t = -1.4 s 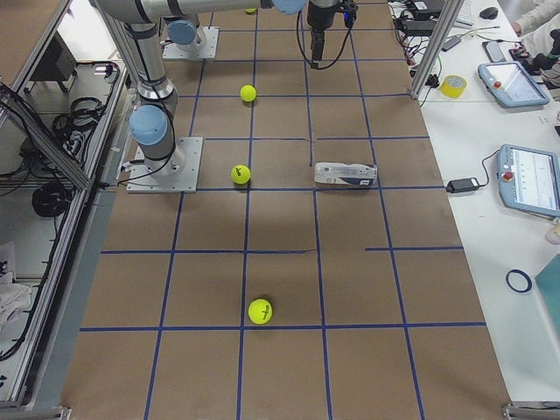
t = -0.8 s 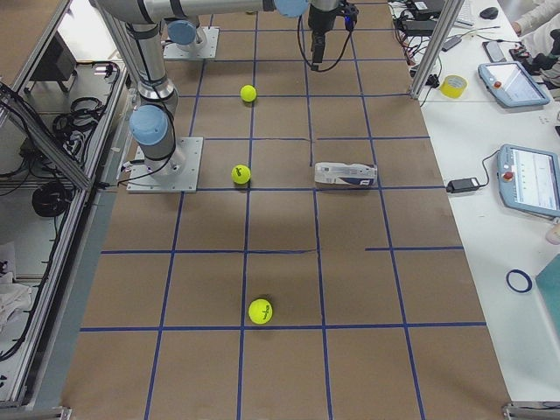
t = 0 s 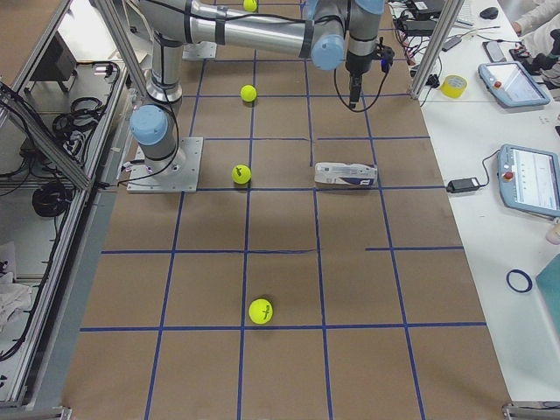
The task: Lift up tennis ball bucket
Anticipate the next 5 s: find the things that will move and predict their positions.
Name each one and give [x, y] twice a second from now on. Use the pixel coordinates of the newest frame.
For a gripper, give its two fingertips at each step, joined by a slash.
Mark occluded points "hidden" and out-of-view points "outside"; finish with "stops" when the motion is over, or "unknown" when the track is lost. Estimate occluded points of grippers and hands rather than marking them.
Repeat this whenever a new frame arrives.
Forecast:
clear tennis ball can with white label: [346, 174] [346, 174] [346, 174] [346, 174] [346, 174] [346, 174] [346, 159] [345, 138] [332, 102] [322, 90] [313, 78]
robot's right gripper: [353, 92]/[353, 110] [369, 131]/[366, 148] [371, 157]/[370, 175] [371, 167]/[372, 184] [368, 170]/[371, 188] [367, 172]/[370, 189] [370, 166]/[372, 180] [367, 133]/[373, 147] [351, 96]/[358, 109] [330, 71]/[339, 80] [321, 65]/[334, 71]

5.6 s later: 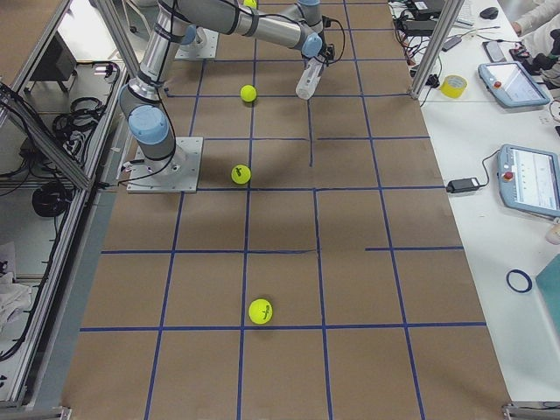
robot's left gripper: outside outside outside outside outside outside [313, 26]/[312, 21] [318, 42]/[319, 36] [311, 54]/[314, 48] [311, 59]/[313, 52] [311, 60]/[313, 54]
robot's right gripper: [313, 66]/[328, 67] [308, 68]/[323, 66] [303, 66]/[318, 63] [300, 64]/[319, 61] [302, 59]/[321, 57] [311, 57]/[331, 56] [322, 59]/[343, 61] [323, 61]/[344, 68] [314, 48]/[331, 62] [304, 58]/[316, 78] [306, 54]/[314, 72]

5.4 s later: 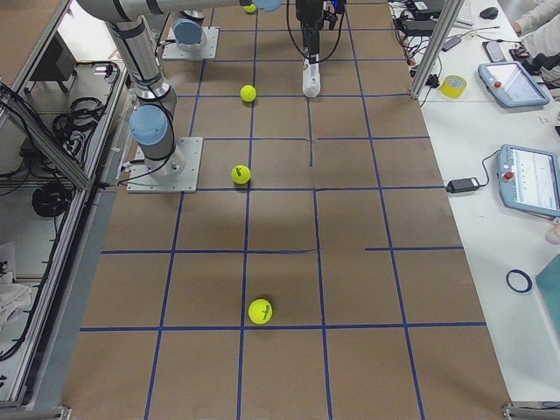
clear tennis ball can with white label: [312, 74] [314, 62] [317, 49] [323, 45] [330, 43] [336, 44] [337, 50] [340, 53] stops
robot's left gripper: [312, 57]/[313, 55] [315, 39]/[315, 38] [317, 24]/[318, 23] [320, 22]/[320, 23] [328, 25]/[328, 26] [335, 32]/[335, 33] [336, 41]/[336, 42] [339, 40]/[337, 45] [344, 23]/[338, 36] outside/[331, 7] outside
robot's right gripper: [308, 48]/[313, 64] [314, 51]/[317, 66] [313, 47]/[317, 63] [313, 43]/[317, 61] [309, 45]/[311, 62] [298, 46]/[299, 64] stops

